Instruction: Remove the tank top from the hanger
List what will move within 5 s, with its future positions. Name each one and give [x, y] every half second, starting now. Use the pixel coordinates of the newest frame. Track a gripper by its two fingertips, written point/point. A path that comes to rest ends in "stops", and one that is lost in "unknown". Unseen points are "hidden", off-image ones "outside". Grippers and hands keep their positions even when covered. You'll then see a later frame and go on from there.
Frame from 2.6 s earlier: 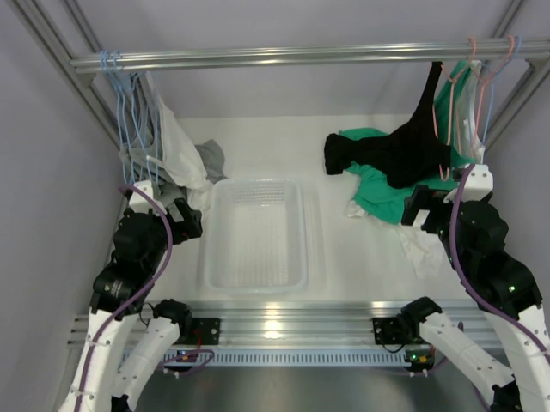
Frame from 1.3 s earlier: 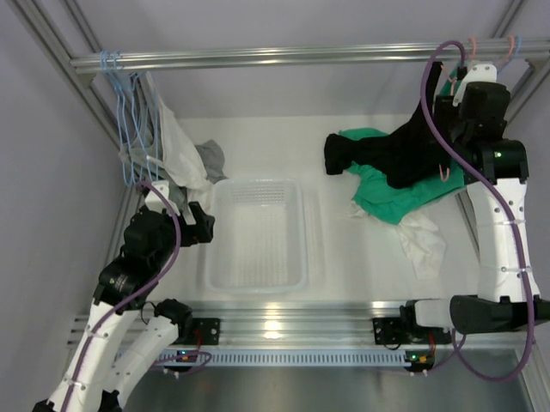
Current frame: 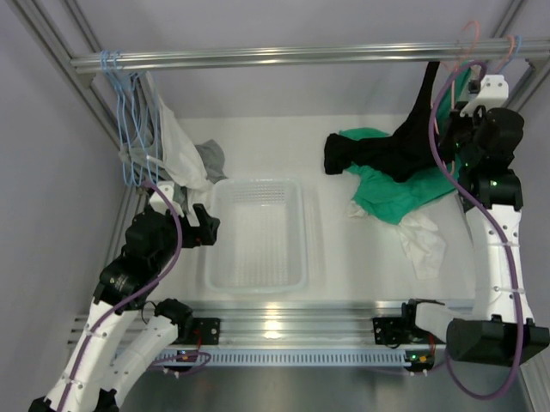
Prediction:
black tank top: [396, 147] [394, 157] [386, 181] [378, 196] [374, 194] [368, 183] [359, 176] [353, 183] [353, 203] stops
pink hanger: [449, 97] [446, 114] [431, 146] [413, 171] [411, 173] [402, 178] [391, 179] [386, 179] [389, 182] [388, 177] [385, 182]
robot's left gripper: [188, 219]/[218, 219] [198, 217]/[228, 219] [307, 178]/[331, 195] [362, 136]/[384, 155] [375, 135]/[375, 135] [351, 109]/[351, 109] [332, 88]/[332, 88] [337, 87]/[337, 87] [354, 132]/[354, 132] [344, 127]/[344, 127] [340, 133]/[340, 133]
robot's right gripper: [445, 120]/[445, 120] [447, 135]/[447, 135] [424, 181]/[424, 181] [411, 201]/[411, 201] [409, 199]/[409, 199] [404, 205]/[404, 205] [400, 218]/[400, 218] [393, 225]/[393, 225] [390, 207]/[390, 207] [392, 194]/[392, 194] [399, 199]/[399, 199]

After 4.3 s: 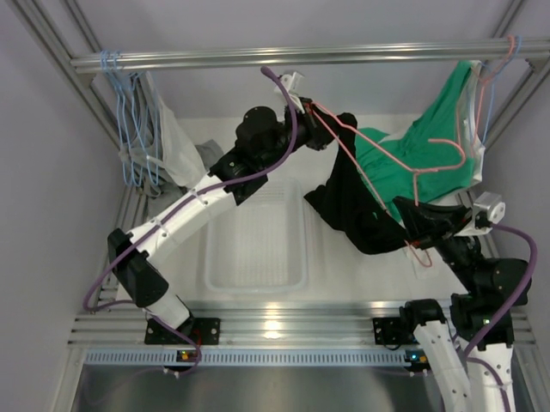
black tank top: [352, 200] [352, 203] [352, 206] [353, 210] [353, 214] [352, 204] [353, 228] [354, 240] [353, 236] stops
pink hanger: [388, 176] [386, 180] [385, 185] [385, 189] [385, 193] [393, 188] [400, 175] [407, 145] [429, 133] [420, 158] [397, 135]
robot's left gripper: [351, 126]/[351, 126] [338, 135]/[338, 135] [338, 132]/[338, 132] [346, 136]/[346, 136] [337, 145]/[337, 145] [333, 117]/[333, 117] [359, 182]/[359, 182] [366, 210]/[367, 210] [317, 201]/[343, 212] [273, 181]/[305, 192] [259, 182]/[291, 194]
robot's right gripper: [395, 195]/[395, 195] [395, 195]/[395, 195] [403, 203]/[403, 203] [405, 195]/[405, 195] [394, 206]/[394, 206] [392, 209]/[392, 209] [396, 194]/[396, 194] [399, 156]/[399, 156] [418, 150]/[418, 150] [412, 172]/[412, 172] [393, 135]/[393, 135]

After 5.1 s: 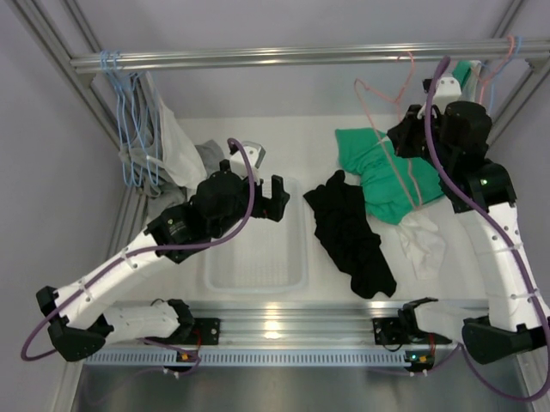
black tank top: [351, 233] [351, 233] [351, 233] [351, 233] [351, 233] [351, 239] [347, 239] [329, 202] [271, 189] [255, 226] [255, 243]
pink hanger: [392, 128] [385, 105] [372, 107] [359, 110] [368, 110] [367, 112] [372, 112] [370, 112] [359, 112] [371, 112] [361, 112]
robot's left gripper: [256, 184]/[288, 195] [252, 193]/[284, 205] [264, 193]/[294, 206] [322, 205]/[345, 226] [332, 229]/[353, 247] [347, 245]/[348, 246] [358, 220]/[359, 221] [322, 183]/[323, 183] [259, 162]/[260, 162] [246, 209]/[251, 210] [233, 213]/[265, 222]
robot's right gripper: [388, 131]/[388, 131] [379, 110]/[379, 110] [366, 118]/[366, 118] [390, 146]/[428, 147] [441, 173]/[483, 178] [437, 181]/[480, 183] [442, 184]/[485, 184] [449, 183]/[492, 184] [438, 178]/[481, 177] [411, 158]/[453, 157] [439, 113]/[486, 116]

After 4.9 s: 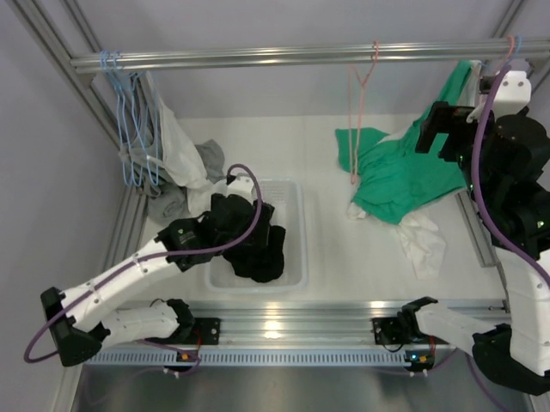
green tank top: [411, 160] [411, 160] [411, 160] [411, 160] [411, 160] [410, 160] [407, 159] [398, 157] [400, 152] [399, 170] [400, 197]
pink hanger: [357, 112] [370, 112] [361, 112] [371, 112] [372, 112] [361, 112] [371, 112] [362, 112] [363, 112] [371, 112] [358, 112]
pink hanger: [475, 101] [475, 101] [475, 101] [475, 101] [475, 101] [475, 101] [468, 100] [448, 99] [450, 86] [449, 125] [449, 179]
robot's left gripper: [235, 220]/[267, 227] [218, 224]/[249, 236] [212, 225]/[243, 236] [213, 227]/[244, 238] [214, 228]/[244, 239] [214, 228]/[245, 239] [214, 228]/[245, 239] [216, 228]/[246, 240] [216, 228]/[247, 240] [237, 211]/[266, 224] [388, 144]/[415, 178]
robot's right gripper: [423, 122]/[470, 123] [461, 119]/[501, 124] [454, 122]/[488, 125] [449, 127]/[480, 129] [455, 123]/[489, 125] [445, 124]/[475, 125] [451, 127]/[461, 127] [441, 123]/[441, 123] [446, 109]/[446, 109] [442, 154]/[442, 154] [442, 209]/[442, 209]

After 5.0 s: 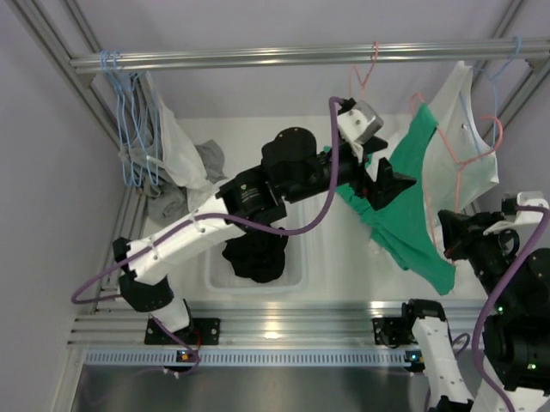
green tank top: [400, 197] [397, 217] [397, 217] [390, 207] [375, 203] [370, 234] [359, 247] stops
pink hanger: [358, 112] [370, 112] [363, 112] stops
pink hanger: [449, 179] [444, 190] [442, 189] [433, 188] [441, 179] [475, 136] [466, 156] [427, 186] [429, 137] [423, 105] [405, 112]
robot's left gripper: [388, 143]/[415, 178] [399, 135]/[423, 164] [405, 147]/[407, 150] [379, 97]/[379, 97] [380, 97]/[380, 97] [404, 211]/[404, 211] [353, 244]/[356, 248] [312, 209]/[340, 233] [256, 210]/[287, 229] [251, 214]/[282, 232] [266, 221]/[296, 240]
robot's right gripper: [442, 209]/[442, 209] [440, 223]/[440, 223] [438, 220]/[438, 220] [425, 224]/[425, 224] [421, 236]/[421, 236] [451, 197]/[451, 197] [447, 193]/[447, 193] [425, 209]/[425, 209] [427, 150]/[427, 150] [420, 118]/[420, 118] [402, 131]/[405, 131]

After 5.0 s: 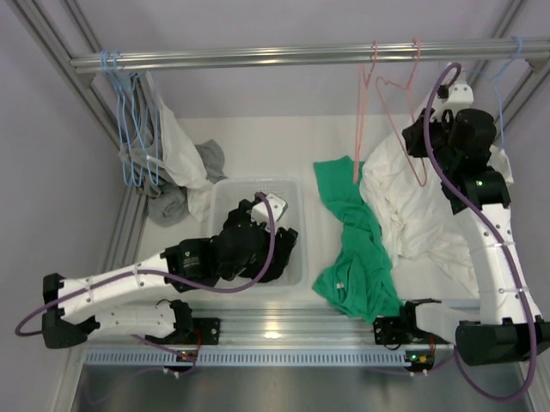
green tank top: [356, 247] [356, 247] [355, 247] [351, 247] [339, 230] [332, 222] [295, 184] [257, 162] [257, 198] [261, 194] [263, 217]
white tank top: [433, 185] [433, 185] [433, 185] [433, 185] [429, 190] [425, 193] [420, 197] stops
robot's left gripper: [266, 221]/[296, 240] [333, 232]/[355, 257] [348, 256]/[364, 280] [350, 266]/[350, 266] [334, 226]/[334, 226] [327, 197]/[327, 197] [277, 130]/[277, 130] [218, 82]/[218, 83] [258, 155]/[259, 155] [263, 127]/[264, 127] [247, 170]/[247, 170]
robot's right gripper: [402, 131]/[405, 131] [449, 165]/[491, 174] [467, 182]/[515, 191] [459, 184]/[507, 190] [462, 189]/[511, 194] [461, 189]/[509, 194] [460, 189]/[508, 193] [456, 186]/[504, 190] [432, 173]/[476, 173] stops

